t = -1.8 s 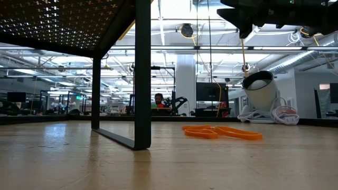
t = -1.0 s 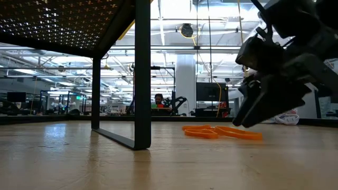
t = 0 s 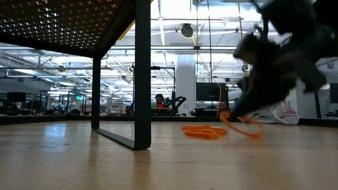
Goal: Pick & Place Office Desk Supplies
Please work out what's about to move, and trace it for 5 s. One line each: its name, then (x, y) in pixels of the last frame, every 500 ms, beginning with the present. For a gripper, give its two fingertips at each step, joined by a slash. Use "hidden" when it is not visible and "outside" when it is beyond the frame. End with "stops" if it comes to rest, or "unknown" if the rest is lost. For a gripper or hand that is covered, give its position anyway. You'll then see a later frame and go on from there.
orange rubber band: (241, 125) (213, 58) (196, 15) (197, 10) (198, 4) (198, 4) (198, 6) (197, 6) hidden hidden hidden
robot's left gripper: (130, 15)/outside (139, 13)/outside (159, 14)/outside (190, 17)/outside (202, 16)/outside (203, 14)/outside (204, 9)/(205, 3) (204, 8)/(204, 8) outside outside outside
robot's right gripper: (232, 116)/(232, 116) (197, 33)/(197, 33) outside outside outside outside outside outside outside/(205, 2) (219, 4)/(216, 14) (218, 5)/(216, 14)

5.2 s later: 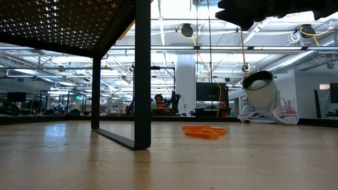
orange rubber band: (196, 128) (196, 128) (196, 128) (199, 127) (197, 120) (187, 78) (179, 18) (181, 9) (182, 3) (181, 1) (181, 1)
orange rubber band: (213, 131) (213, 131) (213, 131) (217, 131) (222, 131) (235, 129) stops
robot's left gripper: outside outside outside (121, 12)/outside (121, 14)/outside (123, 14)/outside (147, 16)/outside (179, 17)/outside (188, 16)/outside (190, 5)/outside outside
robot's right gripper: (218, 5)/(216, 14) (211, 16)/(209, 26) (190, 82)/(191, 84) (206, 130)/(207, 127) (209, 130)/(209, 130) (186, 65)/(186, 65) (177, 7)/(177, 7) outside outside outside outside

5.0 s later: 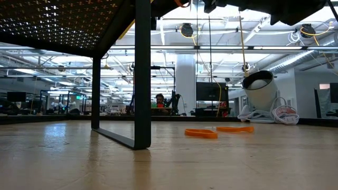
orange rubber band: (235, 129) (235, 129) (235, 129) (235, 129) (235, 129) (235, 129) (235, 129) (235, 129) (235, 129) (233, 127) (217, 98)
robot's left gripper: outside outside outside outside outside outside outside outside (124, 7)/outside stops
robot's right gripper: outside outside outside outside/(214, 9) (220, 3)/(215, 14) (220, 4)/(215, 15) (216, 17)/(213, 29) (233, 107)/(230, 107) (247, 138)/(245, 134) (244, 136)/(244, 136) (219, 92)/(219, 92)

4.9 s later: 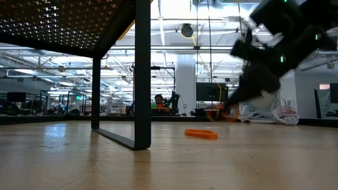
orange rubber band: (222, 113) (196, 38) (187, 9) (181, 3) (181, 1) hidden hidden hidden hidden (181, 0) hidden
robot's left gripper: (124, 7)/outside (139, 7)/outside outside (182, 6)/outside (182, 7)/outside (183, 8)/outside outside outside outside outside outside
robot's right gripper: (226, 106)/(226, 106) (194, 35)/(194, 35) (189, 4)/(189, 4) outside outside outside outside outside outside outside outside

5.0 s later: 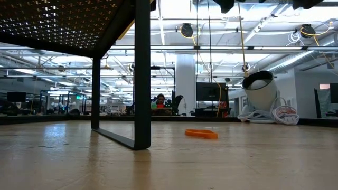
orange rubber band: (201, 134) (201, 134) (201, 134) (201, 134) (209, 128) (201, 116) (190, 102) (190, 51) (189, 0) (189, 0) (177, 1)
robot's left gripper: outside outside outside outside outside outside outside outside (179, 1)/outside (187, 4)/outside (187, 3)/outside
robot's right gripper: outside outside outside/(196, 5) (186, 79)/(184, 86) (202, 132)/(200, 127) (203, 134)/(203, 134) (187, 84)/(187, 84) outside outside outside outside

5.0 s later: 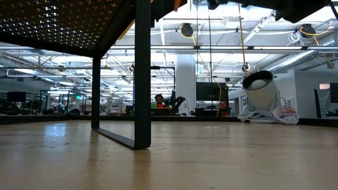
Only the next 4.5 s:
robot's left gripper: (187, 3)/outside (187, 4)/outside outside outside outside outside outside outside (85, 19)/(62, 3) (85, 39)/(69, 28)
robot's right gripper: outside outside outside outside outside outside outside outside/(234, 6) (252, 20)/(248, 28) (258, 29)/(254, 37)

